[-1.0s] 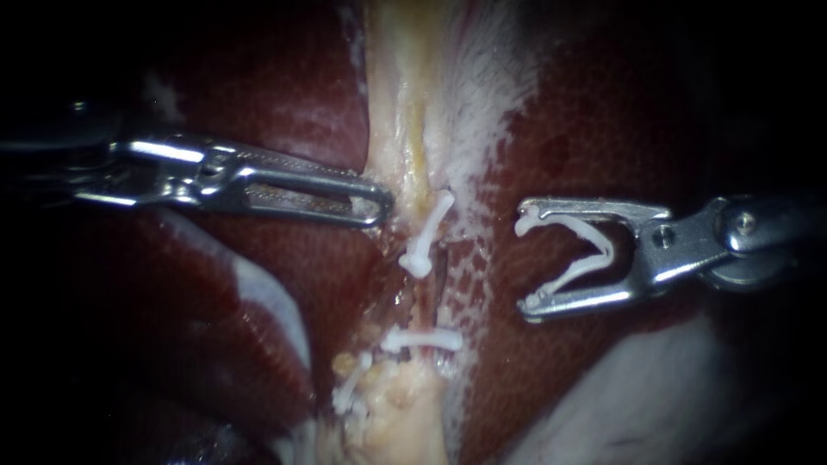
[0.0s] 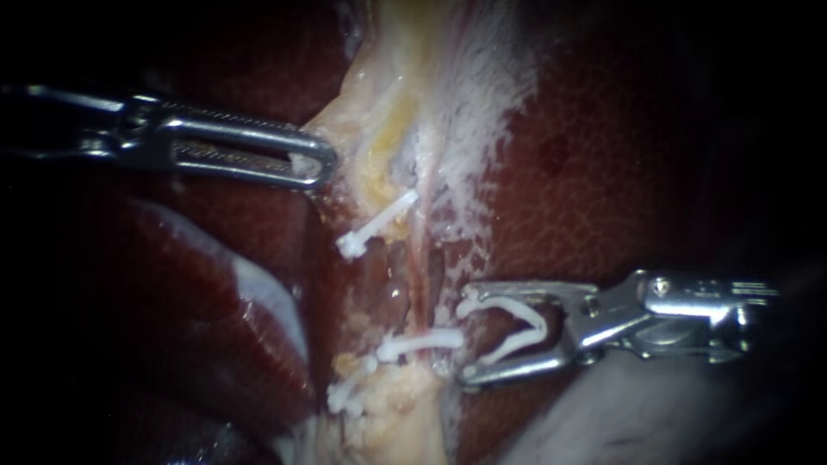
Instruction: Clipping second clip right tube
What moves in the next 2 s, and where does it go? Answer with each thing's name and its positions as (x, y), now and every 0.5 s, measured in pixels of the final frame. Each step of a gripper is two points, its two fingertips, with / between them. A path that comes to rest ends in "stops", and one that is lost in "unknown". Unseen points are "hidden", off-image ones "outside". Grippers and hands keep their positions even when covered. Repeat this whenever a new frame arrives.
white surgical clip: (504, 333) (472, 327) (438, 344) (415, 347) (408, 339)
pale yellow gallbladder tissue: (385, 119) (372, 124) stops
closed white surgical clip: (377, 225) (364, 234) stops
left gripper: (335, 156)/(333, 169) (317, 165)/(314, 177) stops
right gripper: (463, 291)/(459, 380) (432, 286)/(425, 369) (402, 301)/(392, 384) (387, 309)/(371, 385) (380, 318)/(370, 358)

